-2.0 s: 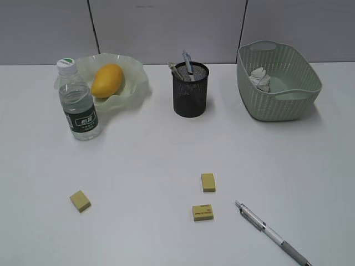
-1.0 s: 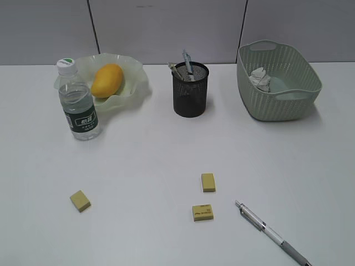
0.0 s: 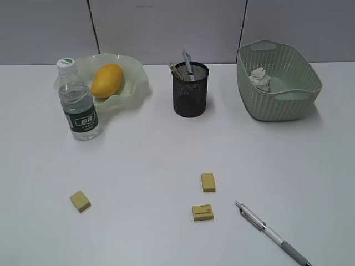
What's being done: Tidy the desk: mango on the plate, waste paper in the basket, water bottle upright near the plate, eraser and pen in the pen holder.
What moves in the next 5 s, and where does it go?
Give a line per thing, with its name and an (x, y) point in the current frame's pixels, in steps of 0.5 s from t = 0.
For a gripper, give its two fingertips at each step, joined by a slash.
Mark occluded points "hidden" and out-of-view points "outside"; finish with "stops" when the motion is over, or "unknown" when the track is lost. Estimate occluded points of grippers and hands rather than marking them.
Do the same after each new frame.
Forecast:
silver pen with grey grip: (275, 236) (275, 236) (275, 236) (275, 236) (275, 236) (275, 236) (275, 236) (275, 237) (270, 223) (246, 161) (222, 100)
robot's right gripper: outside outside (324, 177)/(351, 166) (267, 202)/(292, 187) (248, 223)/(270, 207) (251, 226)/(271, 209) (250, 225)/(268, 211) (249, 225)/(265, 213) (259, 227)/(265, 222) (249, 186)/(256, 182) (216, 89)/(224, 86)

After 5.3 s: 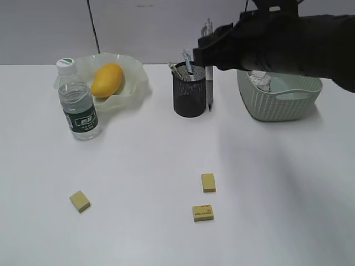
silver pen with grey grip: (209, 65) (196, 41) (193, 44) (196, 55) (195, 81) stops
robot's right gripper: (204, 44)/(212, 42) (199, 1)/(207, 0) (191, 20)/(198, 18) (193, 35)/(199, 33) (188, 42)/(203, 38) (191, 39)/(212, 34) (237, 26)/(261, 24) (322, 41)/(348, 40) (328, 45)/outside outside outside

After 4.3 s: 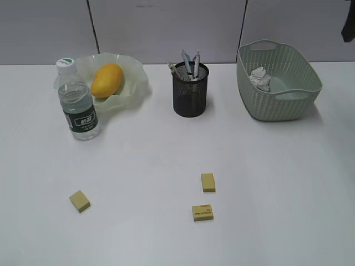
robot's left gripper: outside outside outside outside outside outside outside outside outside (40, 172)/(63, 191) (66, 187)/(84, 205)
robot's right gripper: (347, 36)/outside outside outside stops

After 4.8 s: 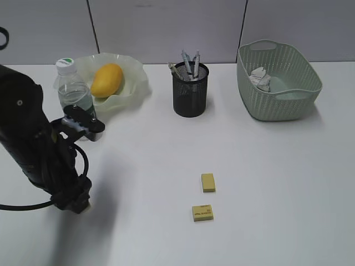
yellow eraser: (80, 201) hidden hidden hidden hidden hidden hidden hidden (194, 68) hidden (190, 104)
robot's left gripper: (59, 186)/(80, 205) (71, 186)/(88, 203) (73, 193)/(85, 208) (75, 196)/(84, 207) (107, 139)/(118, 150) (165, 18)/(180, 25) (183, 27)/(196, 32) (188, 35)/(201, 39) (185, 37)/(203, 43) (184, 39)/(202, 46) (159, 27)/(181, 32)

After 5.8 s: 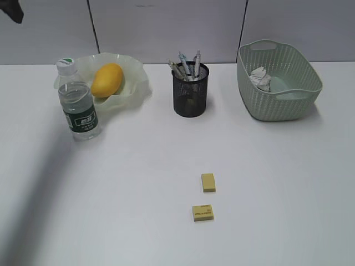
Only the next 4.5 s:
robot's left gripper: outside/(20, 16) outside outside stops

